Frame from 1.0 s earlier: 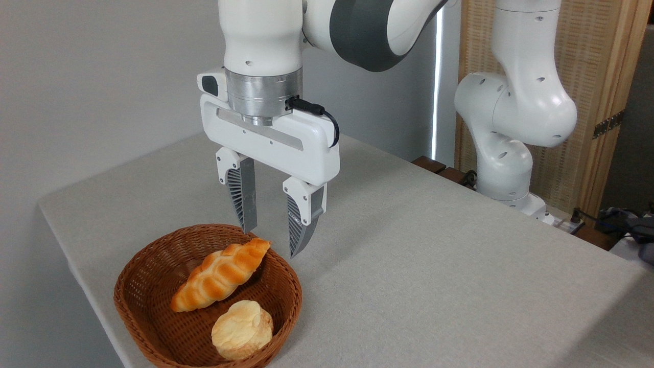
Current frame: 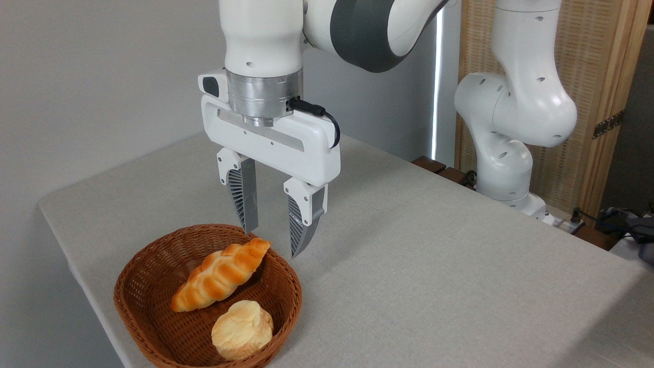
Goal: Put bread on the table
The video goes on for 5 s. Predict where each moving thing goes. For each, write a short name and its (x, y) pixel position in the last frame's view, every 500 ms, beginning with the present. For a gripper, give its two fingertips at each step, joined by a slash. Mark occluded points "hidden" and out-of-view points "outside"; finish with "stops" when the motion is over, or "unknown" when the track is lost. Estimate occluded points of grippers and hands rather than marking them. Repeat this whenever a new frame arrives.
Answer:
golden braided bread: (220, 276) (220, 276) (220, 276) (220, 276) (220, 276) (220, 277) (220, 277) (216, 269) (222, 251) (251, 236) (280, 220)
robot gripper: (251, 232)/(295, 257) (227, 233)/(268, 261) (223, 245)/(253, 275) (222, 248)/(250, 278) (220, 253)/(246, 283) (220, 256)/(244, 284) (222, 260)/(241, 280) (221, 253)/(235, 267) (226, 233)/(241, 246) (253, 219)/(268, 231) (279, 205)/(295, 217)

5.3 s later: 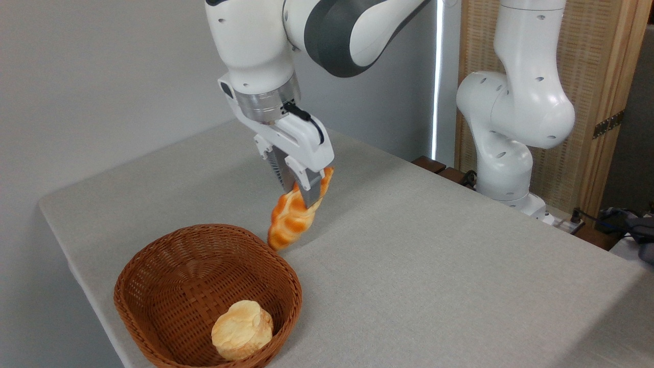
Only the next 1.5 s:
golden braided bread: (297, 211) (305, 222) (312, 231) (315, 233)
robot gripper: (295, 196)/(312, 208) (285, 193)/(308, 212) (269, 196)/(299, 221) (239, 214)/(272, 240)

